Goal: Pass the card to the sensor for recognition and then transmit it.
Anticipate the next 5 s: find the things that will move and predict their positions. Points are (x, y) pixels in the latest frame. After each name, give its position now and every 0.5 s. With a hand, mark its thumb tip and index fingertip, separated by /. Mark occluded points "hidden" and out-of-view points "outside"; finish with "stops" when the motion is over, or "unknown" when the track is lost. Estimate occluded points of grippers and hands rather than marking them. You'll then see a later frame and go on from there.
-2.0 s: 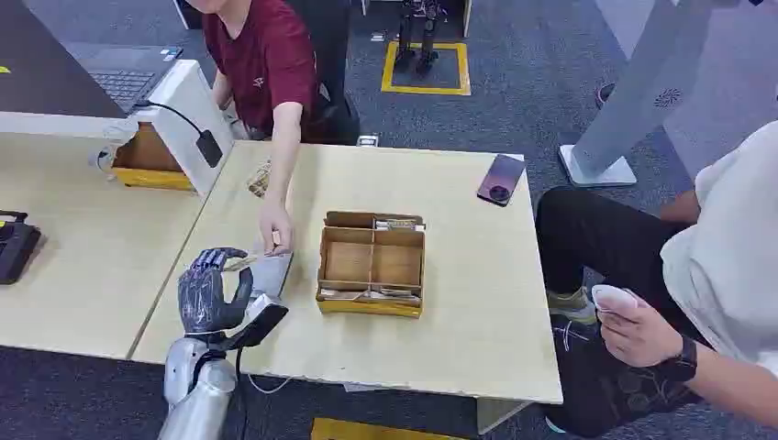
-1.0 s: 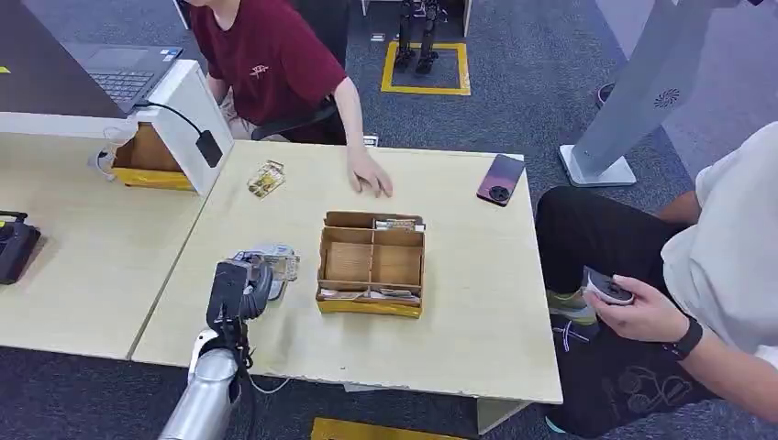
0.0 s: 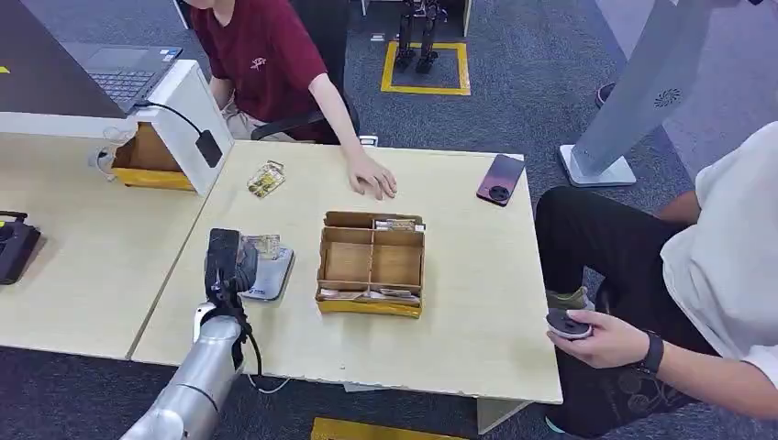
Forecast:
clear printed card: (257, 248) (252, 260) (255, 266) (264, 248) (255, 229) (235, 211) (214, 192) (219, 185) (235, 181) (253, 176) (265, 177)
white handheld controller: (570, 326) (565, 325) (564, 321) (587, 294) (587, 281) (573, 277) (558, 273) (557, 274) (592, 269) (650, 261) (663, 257)
robot hand: (252, 250)/(244, 241) (244, 263)/(237, 253) (243, 267)/(236, 255) (254, 251)/(245, 240) (246, 233)/(238, 222) (226, 213)/(220, 204) (206, 194)/(202, 185) (208, 194)/(184, 165) (248, 229)/(214, 178) (308, 284)/(274, 212) (362, 345)/(342, 266)
left hand of person in red: (361, 192)/(379, 198) (361, 191)/(381, 196) (363, 191)/(376, 197) (364, 191)/(376, 198) (333, 187)/(344, 196) (280, 180)/(292, 193) (227, 173)/(239, 190) (237, 175)/(239, 187) (246, 174)/(248, 181) (244, 168)/(255, 172) (246, 166)/(257, 176)
hand of person in white: (568, 314)/(548, 334) (563, 310)/(543, 331) (562, 308)/(542, 326) (589, 276)/(565, 292) (593, 264)/(566, 275) (581, 264)/(554, 270) (570, 264)/(542, 265) (570, 261)/(541, 267) (606, 254)/(577, 260) (662, 243)/(637, 245) (674, 244)/(648, 241)

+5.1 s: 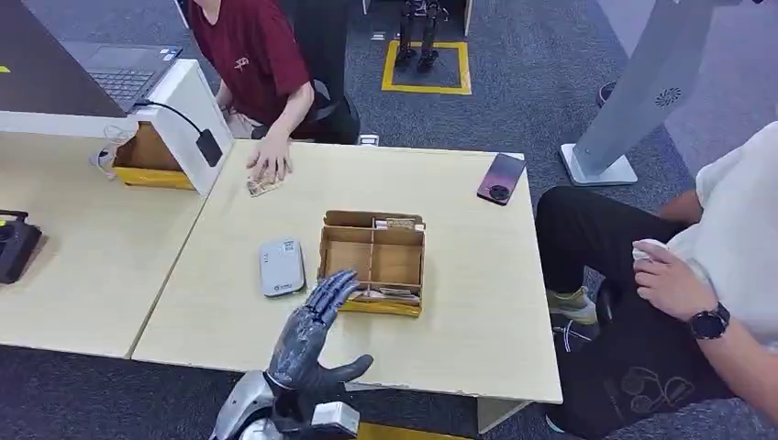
clear printed card: (344, 294) (344, 294) (344, 294) (344, 294) (344, 294) (343, 292) (342, 286) (339, 264) (326, 234) (294, 201) (253, 173)
white handheld controller: (653, 258) (619, 267) (600, 276) (600, 277) (602, 277) (603, 276) (613, 271) (655, 247) (630, 243) (566, 260) (559, 277)
robot hand: (371, 359)/(359, 282) (370, 347)/(373, 284) (357, 329)/(365, 270) (351, 326)/(354, 266) (340, 316)/(337, 258) (334, 303)/(334, 271) (328, 288)/(330, 276) (323, 263)/(323, 252) (309, 233)/(308, 221) (277, 201)/(276, 189) (235, 176)/(230, 165)
hand of person in white: (663, 247)/(635, 244) (631, 258)/(603, 257) (612, 266)/(584, 268) (612, 267)/(582, 270) (617, 267)/(585, 272) (619, 267)/(587, 272) (630, 262)/(596, 268) (677, 241)/(635, 244) (649, 233)/(609, 241) (579, 245)/(546, 262) (570, 261)/(539, 283)

